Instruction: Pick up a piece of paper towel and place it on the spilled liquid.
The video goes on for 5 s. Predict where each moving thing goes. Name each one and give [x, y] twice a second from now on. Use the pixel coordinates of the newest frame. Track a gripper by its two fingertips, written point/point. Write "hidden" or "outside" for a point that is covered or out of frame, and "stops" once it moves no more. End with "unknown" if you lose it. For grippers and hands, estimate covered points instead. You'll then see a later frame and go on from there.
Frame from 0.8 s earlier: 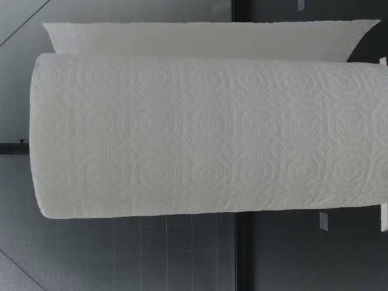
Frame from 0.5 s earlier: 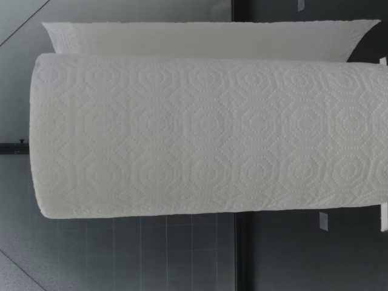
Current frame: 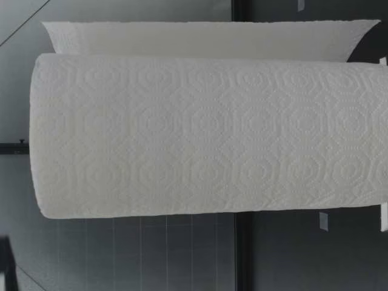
white paper towel sheet: [207, 49] [207, 49] [207, 49] [207, 49] [207, 48] [206, 44] [209, 33] [259, 21] [284, 9] [271, 6] [257, 9]
white paper towel roll: [209, 135] [209, 135] [209, 135] [209, 135] [209, 135] [209, 137] [208, 140] stops
left gripper: [1, 238]/[7, 238] [35, 161]/[41, 165] [36, 161]/[43, 165] [37, 160]/[44, 165] [38, 160]/[45, 165] [38, 162]/[45, 167] [37, 167]/[44, 172] [36, 167]/[44, 172] [36, 169]/[44, 174] [24, 188]/[29, 193] [4, 218]/[5, 223]
right gripper: outside outside outside outside [182, 52]/[192, 50] [174, 62]/[181, 60] [183, 42]/[192, 40] outside outside outside outside

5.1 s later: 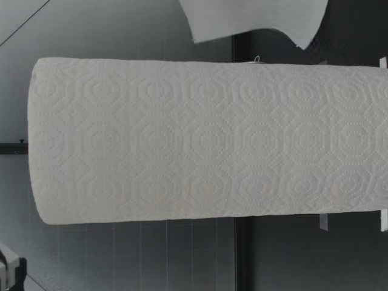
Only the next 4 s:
white paper towel sheet: [255, 9] [255, 22] [260, 27] [268, 27] [277, 27] stops

